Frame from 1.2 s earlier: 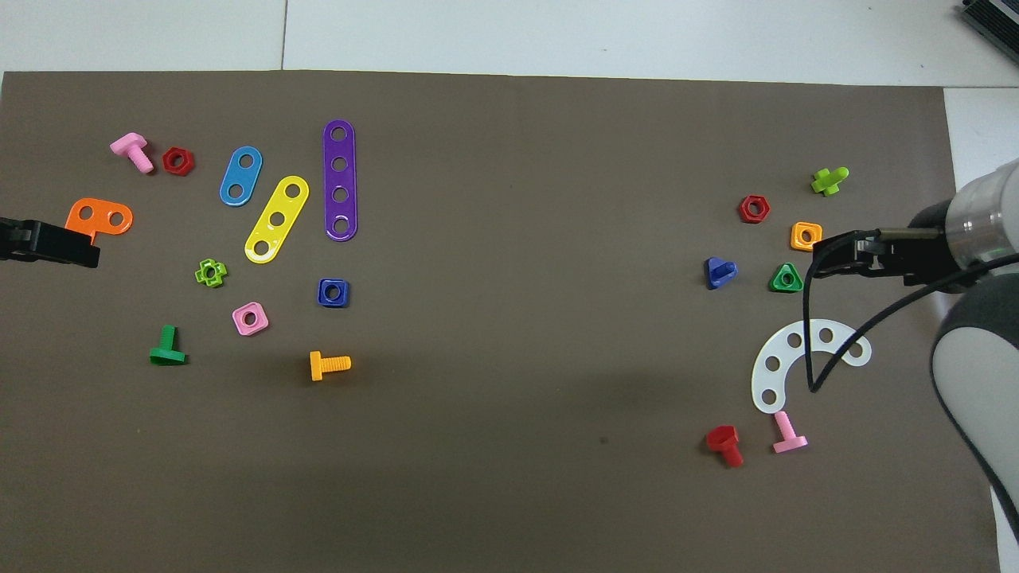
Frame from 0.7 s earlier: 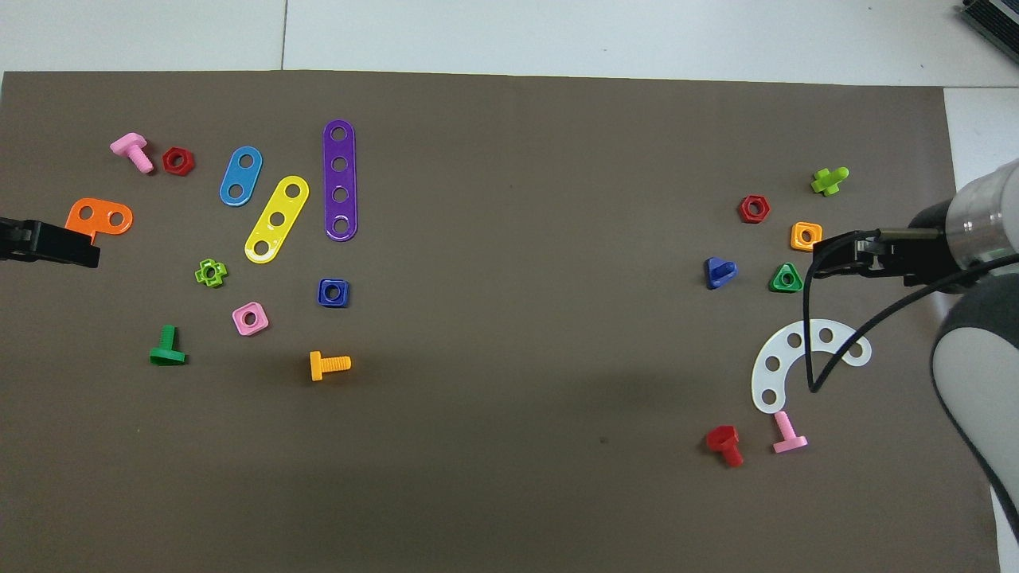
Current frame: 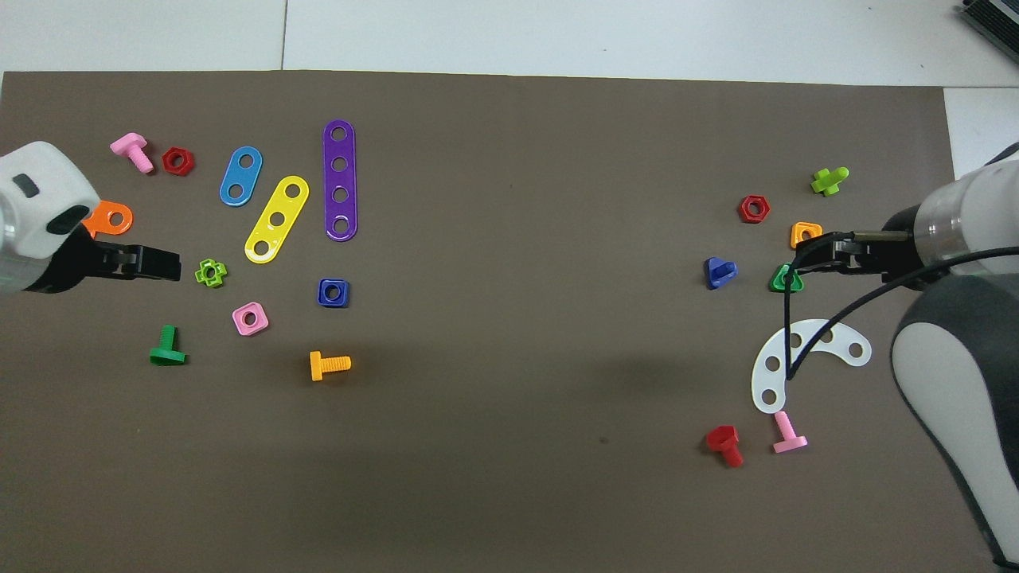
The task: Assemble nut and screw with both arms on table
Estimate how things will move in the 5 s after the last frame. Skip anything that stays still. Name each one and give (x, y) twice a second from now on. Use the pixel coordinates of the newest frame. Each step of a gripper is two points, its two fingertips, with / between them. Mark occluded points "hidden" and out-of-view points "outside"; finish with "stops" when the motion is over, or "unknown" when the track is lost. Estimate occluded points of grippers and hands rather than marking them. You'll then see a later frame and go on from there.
blue square nut: (333, 293) (333, 293) (333, 293) (333, 293) (320, 288) (291, 265) (258, 252) (288, 256) (346, 255) hidden (511, 320)
blue triangle-head screw: (720, 272) (720, 272) (720, 272) (720, 272) (690, 276) (615, 285) hidden hidden (513, 325) stops
robot's left gripper: (170, 268)/(92, 265) (322, 255)/(259, 258) (359, 274)/(306, 272) (347, 296)/(308, 293) (341, 300)/(314, 298) (308, 268)/(277, 267) (275, 257)/(241, 258) (298, 258)/(265, 260) (391, 263)/(360, 270) (495, 305)/(467, 313) (515, 302)/(488, 312)
robot's right gripper: (883, 272)/(804, 265) (824, 260)/(760, 256) (768, 249)/(718, 248) (740, 261)/(701, 261) (720, 264)/(709, 264) (617, 274)/(605, 274) (531, 307)/(519, 307) (543, 303)/(501, 300) (676, 274)/(610, 257) (822, 263)/(751, 241) (911, 255)/(829, 238)

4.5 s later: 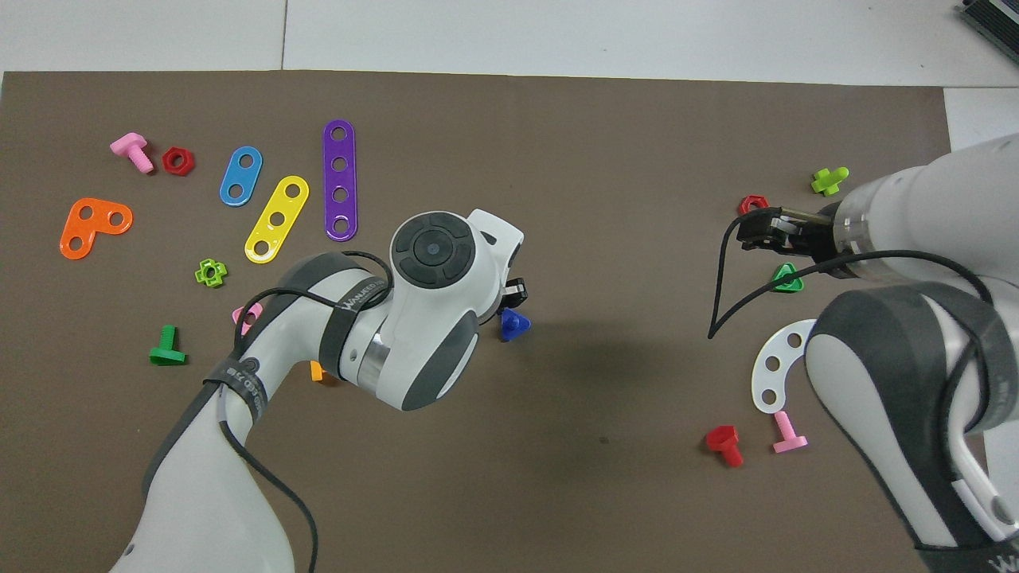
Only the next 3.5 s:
robot's left gripper: (495, 305)/(467, 313) (515, 302)/(488, 312) (530, 324)/(503, 334) (527, 324)/(501, 333) (525, 311)/(483, 327) (425, 240)/(371, 269) (280, 280)/(215, 291) (185, 303)/(113, 300)
robot's right gripper: (822, 263)/(750, 241) (911, 255)/(829, 238) (913, 255)/(829, 248) (906, 257)/(822, 253) (906, 257)/(823, 253) (904, 257)/(821, 253) (912, 257)/(828, 252) (891, 268)/(807, 259)

